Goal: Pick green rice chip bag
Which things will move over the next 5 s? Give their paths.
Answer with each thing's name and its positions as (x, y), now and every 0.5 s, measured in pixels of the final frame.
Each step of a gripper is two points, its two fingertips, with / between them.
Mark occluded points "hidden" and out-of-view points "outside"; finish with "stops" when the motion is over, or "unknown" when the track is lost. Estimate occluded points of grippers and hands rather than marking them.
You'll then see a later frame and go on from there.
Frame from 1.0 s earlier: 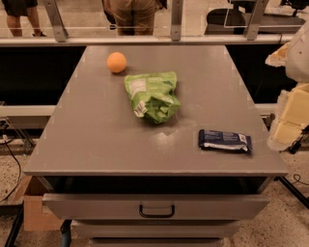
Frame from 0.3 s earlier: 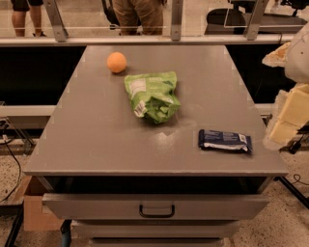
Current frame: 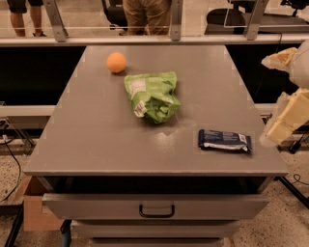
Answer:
green rice chip bag: (153, 96) (153, 96) (153, 96) (153, 96) (153, 96) (153, 96) (153, 96) (153, 96) (153, 96) (150, 96) (142, 97)
robot gripper: (264, 142)/(263, 62) (244, 132)/(245, 56) (215, 123)/(223, 49) (210, 125)/(218, 52) (194, 128)/(206, 59) (179, 130)/(196, 65) (168, 131)/(189, 70) (161, 130)/(183, 74) (155, 127)/(177, 79) (154, 117)/(165, 91) (154, 111)/(160, 97)

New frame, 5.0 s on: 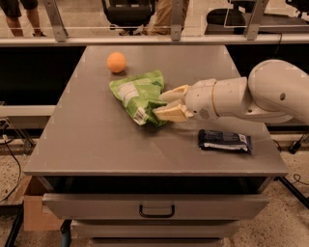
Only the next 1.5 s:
green rice chip bag: (142, 97) (141, 91) (140, 85) (140, 81)
robot gripper: (154, 111)/(160, 97) (154, 97)/(158, 85) (153, 82)/(156, 73) (153, 72)/(155, 65)

